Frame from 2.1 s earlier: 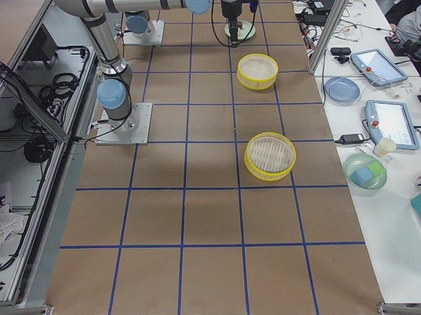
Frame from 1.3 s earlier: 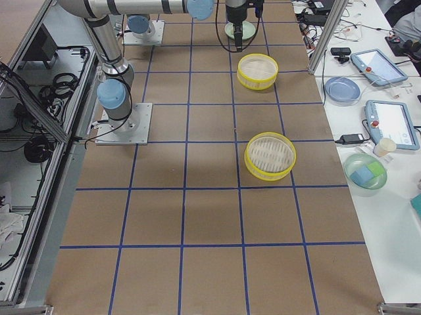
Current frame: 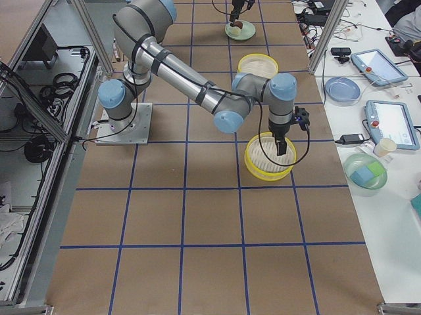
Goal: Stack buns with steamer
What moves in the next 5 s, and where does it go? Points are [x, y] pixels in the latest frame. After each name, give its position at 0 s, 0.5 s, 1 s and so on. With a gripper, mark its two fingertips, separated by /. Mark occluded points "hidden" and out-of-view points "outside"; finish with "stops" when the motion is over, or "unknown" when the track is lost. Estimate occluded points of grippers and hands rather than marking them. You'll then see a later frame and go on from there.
yellow steamer tray: [270, 156] [270, 156] [270, 156] [270, 156] [270, 156] [269, 153] [267, 144] [265, 134] [263, 121] [263, 94] [262, 66]
white bun: [235, 30] [240, 27] [244, 24] [249, 21] [253, 33] [255, 45] [254, 51] [252, 57] [251, 62] hidden hidden
robot's left gripper: [236, 21]/[231, 27] [235, 26]/[231, 31] [237, 28]/[236, 29] [247, 20]/[247, 21] [255, 28]/[255, 29] [254, 47]/[254, 47] [251, 58]/[252, 58] [251, 54]/[254, 57] [254, 38]/[257, 43] [255, 20]/[257, 27] [247, 17]/[247, 25]
robot's right gripper: [275, 138]/[280, 155] [272, 158]/[277, 175] [269, 165]/[273, 181] [269, 170]/[273, 183] [269, 174]/[271, 182] [269, 175]/[270, 181] [270, 176]/[270, 178] [268, 165]/[268, 167] [266, 137]/[266, 138] [266, 98]/[265, 99] [260, 72]/[260, 73]

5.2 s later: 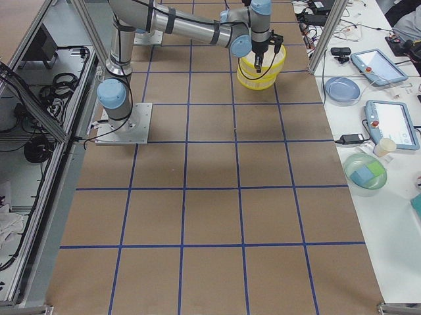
brown bun: hidden hidden hidden hidden hidden hidden [245, 9] [245, 8] [245, 7] [248, 11] [252, 18]
robot's left gripper: [246, 16]/[246, 24] [242, 18]/[240, 27] [239, 23]/[237, 30] [239, 26]/[238, 29] [244, 20]/[244, 21] [245, 13]/[245, 14] [247, 11]/[247, 12] [246, 11]/[246, 11] [246, 10]/[246, 11] [246, 10]/[246, 11] [250, 10]/[250, 11]
robot's right gripper: [259, 71]/[259, 72] [257, 73]/[256, 74] [254, 75]/[253, 76] [253, 75]/[253, 76] [253, 75]/[253, 76] [254, 74]/[253, 75] [255, 73]/[255, 75] [254, 74]/[254, 76] [254, 75]/[254, 76] [259, 67]/[256, 75] [254, 43]/[251, 56]

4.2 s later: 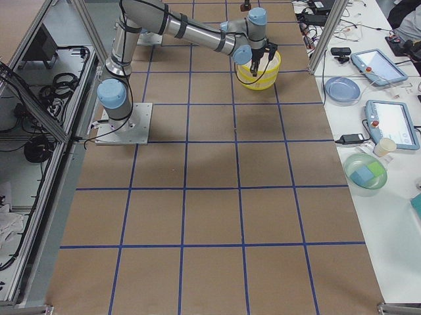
brown bun: [245, 7] [249, 14] [254, 20] [259, 27] [259, 35] [260, 44] [260, 51] stops
robot's left gripper: [246, 10]/[246, 11] [246, 9]/[246, 10] [253, 14]/[254, 14] [260, 29]/[261, 29] [263, 43]/[264, 43] [260, 48]/[266, 49] [258, 45]/[267, 45] [256, 29]/[263, 30] [246, 3]/[250, 9] outside outside
robot's right gripper: [255, 74]/[254, 76] [260, 59]/[256, 70] [247, 35]/[244, 48] [230, 29]/[229, 42] [228, 29]/[229, 42] [228, 29]/[229, 42] [228, 29]/[229, 42] [227, 29]/[230, 42] [226, 33]/[228, 45] stops

